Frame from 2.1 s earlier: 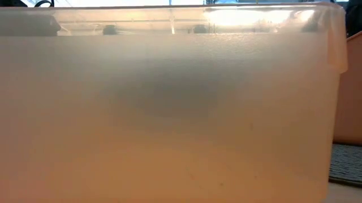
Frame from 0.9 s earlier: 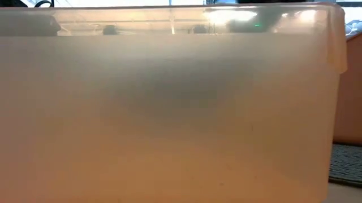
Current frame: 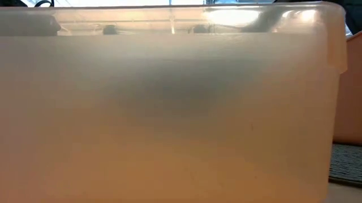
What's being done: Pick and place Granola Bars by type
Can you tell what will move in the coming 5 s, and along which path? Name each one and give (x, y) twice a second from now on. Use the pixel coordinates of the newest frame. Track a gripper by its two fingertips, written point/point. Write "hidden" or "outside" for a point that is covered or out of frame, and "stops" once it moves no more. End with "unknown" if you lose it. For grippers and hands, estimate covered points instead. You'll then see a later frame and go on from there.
dark-wrapped granola bar: hidden hidden hidden hidden (178, 14) (199, 1) hidden (148, 7) (147, 14) (148, 15) (148, 52)
black robot gripper: (223, 82)/(243, 85) (226, 85)/(236, 87) (221, 79)/(227, 80) (198, 52)/(204, 53) (184, 31)/(192, 33) outside outside (143, 9)/(152, 10) (138, 20)/(149, 23) (138, 20)/(150, 23) (141, 29)/(158, 33)

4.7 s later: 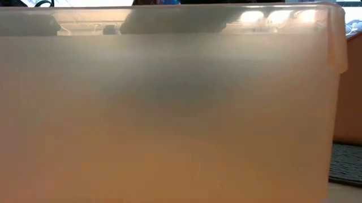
translucent orange plastic bin: (169, 105) (169, 105) (169, 105) (169, 105) (169, 105) (169, 105) (167, 106) (163, 107) (160, 108) stops
dark-wrapped granola bar: (148, 15) (148, 77) (148, 138) stops
black robot gripper: (137, 20)/(150, 23) (144, 35)/(163, 39) (150, 51)/(175, 56) (174, 41)/(202, 48) outside outside outside outside (250, 5)/(269, 6) (301, 8)/(318, 6) (307, 12)/(326, 19)

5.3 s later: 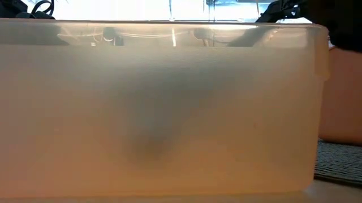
translucent orange plastic bin: (160, 108) (143, 109) (137, 109) (131, 109) (125, 109) (119, 108) stops
dark-wrapped granola bar: (150, 137) (139, 137) (134, 137) (130, 137) (124, 137) (120, 138) stops
blue and silver granola bar: hidden hidden hidden hidden hidden hidden hidden hidden (153, 16) (171, 16) (161, 17)
black robot gripper: (308, 17)/(331, 34) (263, 17)/(294, 48) (263, 38)/(281, 62) (263, 59)/(268, 76) (249, 51)/(254, 70) (233, 6)/(243, 28) outside outside (156, 0)/(163, 2) (172, 0)/(182, 0) (163, 0)/(174, 0)

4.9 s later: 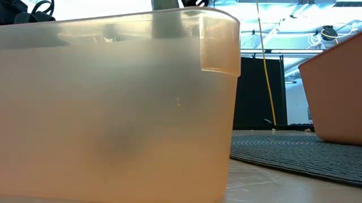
blue and silver granola bar: (167, 17) (145, 19) (135, 21) (129, 25) (131, 48) (139, 82) (147, 108) (153, 118) (156, 121) (149, 133) (148, 135)
black robot gripper: (169, 0)/(180, 0) (148, 0)/(157, 1) (140, 0)/(149, 1) (136, 0)/(146, 0) (135, 27)/(143, 32) (139, 59)/(147, 65) (148, 87)/(156, 93) (157, 100)/(165, 105) (156, 101)/(178, 110) (151, 97)/(176, 105) (160, 85)/(184, 92)

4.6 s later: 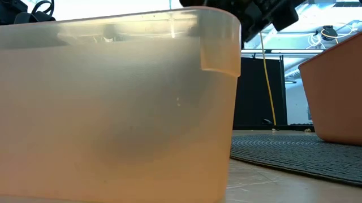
black robot gripper: (150, 96)/(175, 104) (163, 82)/(186, 89) (176, 68)/(196, 74) (175, 83)/(195, 89) (173, 95)/(191, 100) (173, 99)/(188, 102) (177, 96)/(184, 98) (178, 76)/(186, 79) outside outside outside

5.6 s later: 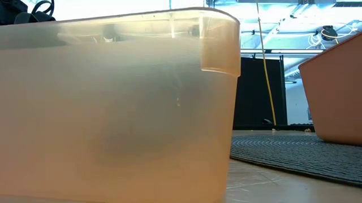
black robot gripper: outside outside outside (161, 99)/(170, 104) (154, 94)/(179, 100) (180, 57)/(204, 65) (219, 42)/(241, 57) (259, 35)/(281, 57) (279, 30)/(300, 55) stops

